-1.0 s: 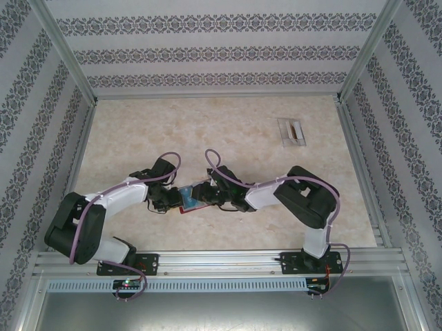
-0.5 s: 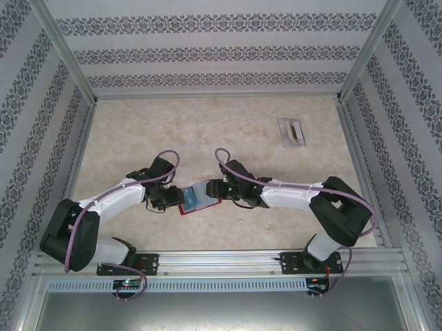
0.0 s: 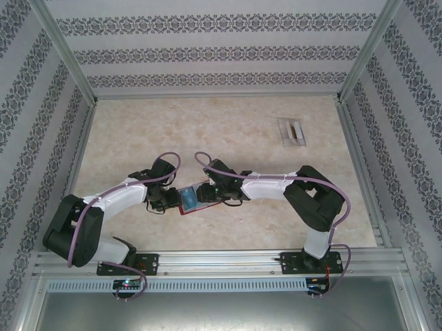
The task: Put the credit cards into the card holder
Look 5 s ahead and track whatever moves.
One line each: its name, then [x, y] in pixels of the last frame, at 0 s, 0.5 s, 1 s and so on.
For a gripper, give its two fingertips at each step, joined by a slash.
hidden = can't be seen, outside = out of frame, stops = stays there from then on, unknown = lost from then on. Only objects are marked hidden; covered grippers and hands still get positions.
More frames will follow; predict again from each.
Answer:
robot's left gripper: [172, 206]/[179, 204] [172, 207]/[178, 205] [171, 208]/[183, 205] [171, 208]/[185, 204] [179, 202]/[189, 198] [185, 193]/[193, 189] [200, 188]/[207, 185] [204, 190]/[212, 187] [214, 189]/[221, 187] [197, 180]/[204, 179] [188, 195]/[193, 194]
robot's right gripper: [200, 197]/[208, 197] [210, 193]/[211, 193] [218, 185]/[228, 183] [222, 184]/[225, 183] [218, 187]/[219, 187] [208, 191]/[208, 191] [207, 193]/[207, 193] [224, 185]/[224, 185] [224, 185]/[225, 186] [223, 185]/[223, 185] [221, 185]/[221, 185]

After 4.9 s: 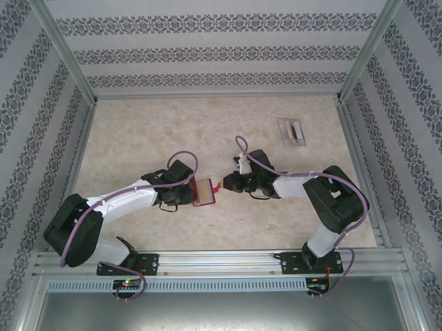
robot's left gripper: [185, 198]/[189, 198] [192, 196]/[197, 196] [194, 196]/[199, 195] [194, 196]/[199, 195] [196, 196]/[197, 196] [196, 196]/[197, 196] [196, 195]/[197, 195] [170, 168]/[181, 165] [129, 160]/[156, 156] [124, 165]/[150, 165] [128, 161]/[152, 160]
robot's right gripper: [221, 185]/[222, 185] [217, 182]/[217, 183] [210, 185]/[211, 185] [209, 189]/[209, 188] [208, 189]/[209, 189] [207, 189]/[207, 189] [206, 190]/[207, 190] [206, 174]/[214, 171] [257, 150]/[283, 145] [284, 158]/[309, 157] [286, 157]/[309, 157]

